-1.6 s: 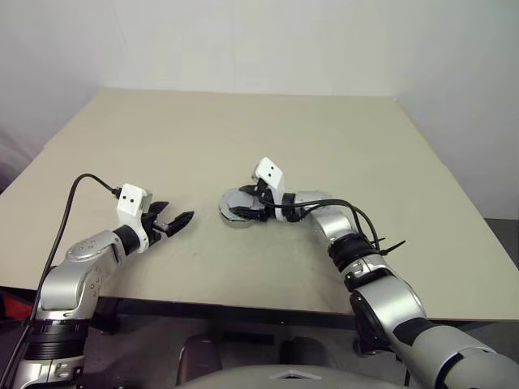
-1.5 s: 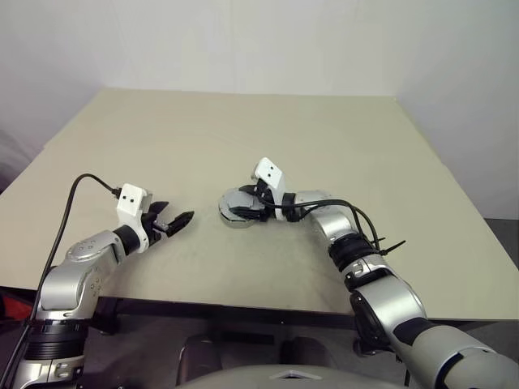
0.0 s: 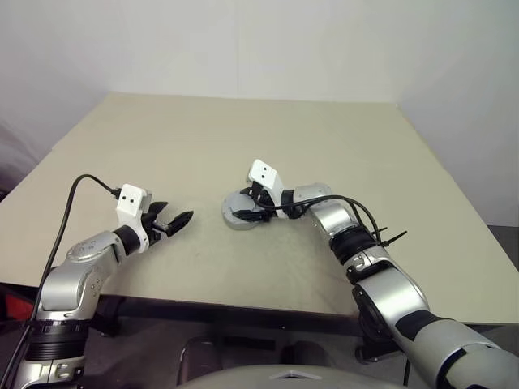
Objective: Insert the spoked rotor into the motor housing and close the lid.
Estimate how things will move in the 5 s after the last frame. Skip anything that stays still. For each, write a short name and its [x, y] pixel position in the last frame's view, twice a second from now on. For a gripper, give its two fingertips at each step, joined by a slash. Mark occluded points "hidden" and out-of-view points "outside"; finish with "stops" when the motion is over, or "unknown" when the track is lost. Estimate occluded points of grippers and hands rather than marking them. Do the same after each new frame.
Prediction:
round grey lid: [242, 207] [242, 209] [242, 210] [242, 212] [242, 213] [242, 214] [243, 216] [244, 217] [245, 218] stops
grey motor housing: [242, 212] [242, 214] [242, 215] [242, 217] [242, 219] [242, 220] [243, 221] [244, 222] [245, 223] stops
right gripper: [239, 192]/[232, 214] [240, 193]/[232, 215] [240, 195]/[233, 217] [240, 197]/[233, 218] [240, 198]/[233, 220] [240, 200]/[234, 221] [240, 201]/[234, 222] [241, 202]/[235, 223] [242, 203]/[237, 225] [242, 205]/[238, 227] [242, 206]/[239, 230]

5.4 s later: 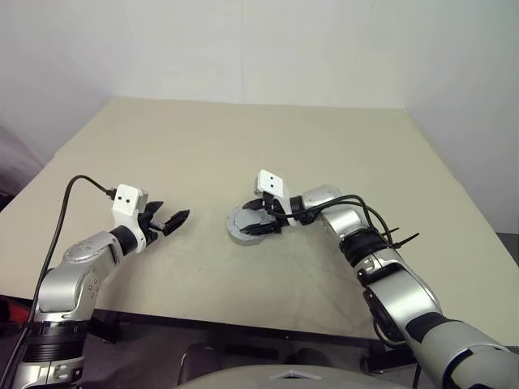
left gripper: [164, 202]/[190, 210] [164, 202]/[190, 211] [212, 201]/[225, 205] [227, 210]/[234, 212] [234, 218]/[241, 216] [235, 218]/[242, 213] stops
right gripper: [242, 207]/[239, 231] [242, 207]/[239, 230] [242, 207]/[239, 230] [242, 207]/[239, 229] [242, 206]/[239, 229] [242, 207]/[238, 231] [242, 208]/[238, 232] [242, 208]/[238, 234] [245, 205]/[239, 223] [250, 198]/[245, 198] [265, 204]/[261, 202]

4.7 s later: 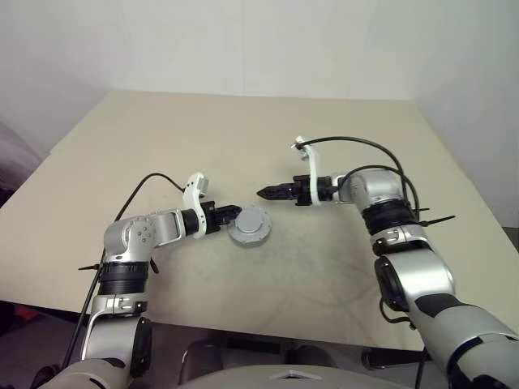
round grey lid: [250, 223] [251, 220] [251, 218] [250, 217] [249, 215] [243, 206] [234, 190] [219, 165] [217, 165] [216, 162] [214, 160]
grey motor housing: [250, 228] [251, 226] [251, 224] [251, 223] [250, 220] [245, 212] [235, 196] [221, 170] [219, 170] [218, 168] [216, 166]
left gripper: [234, 216]/[242, 209] [232, 217]/[240, 211] [230, 218]/[237, 212] [227, 218]/[234, 213] [225, 219]/[231, 213] [213, 209]/[219, 201] [199, 201]/[205, 190] [192, 200]/[197, 189] [188, 190]/[191, 172] [195, 184]/[195, 161] [203, 177]/[199, 151]
right gripper: [261, 196]/[257, 193] [268, 210]/[264, 208] [267, 219]/[262, 215] [255, 221]/[249, 213] [250, 221]/[244, 210] [245, 212]/[239, 198] [238, 196]/[231, 180] [225, 171]/[219, 153] [224, 171]/[217, 153] [222, 169]/[216, 151] [220, 167]/[214, 149]

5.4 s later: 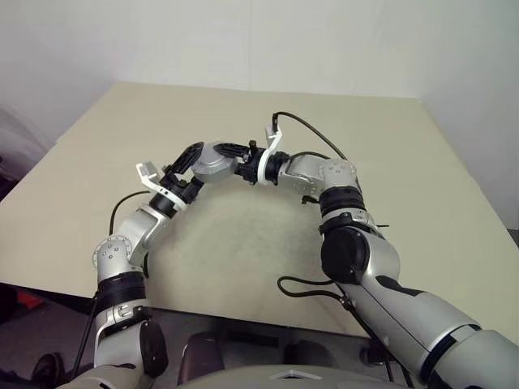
round grey lid: [213, 158] [213, 156] [213, 158] [213, 163] [179, 176] [145, 190] [147, 195] [157, 195] stops
grey motor housing: [215, 165] [215, 163] [215, 164] [214, 169] [180, 181] [147, 194] [148, 200] [159, 200] stops
left gripper: [208, 171]/[203, 143] [208, 168]/[207, 148] [207, 169]/[207, 149] [207, 172]/[208, 152] [174, 185]/[173, 167] [140, 198]/[137, 181] [144, 211]/[138, 185] [184, 229]/[195, 208] [206, 201]/[229, 203] [219, 195]/[242, 206] [216, 194]/[239, 204]
right gripper: [219, 165]/[213, 147] [218, 164]/[211, 146] [219, 163]/[212, 143] [230, 154]/[220, 131] [234, 154]/[225, 133] [239, 155]/[230, 135] [238, 159]/[229, 141] [249, 166]/[235, 152] [277, 194]/[274, 214] [296, 203]/[293, 222] [295, 203]/[290, 220]

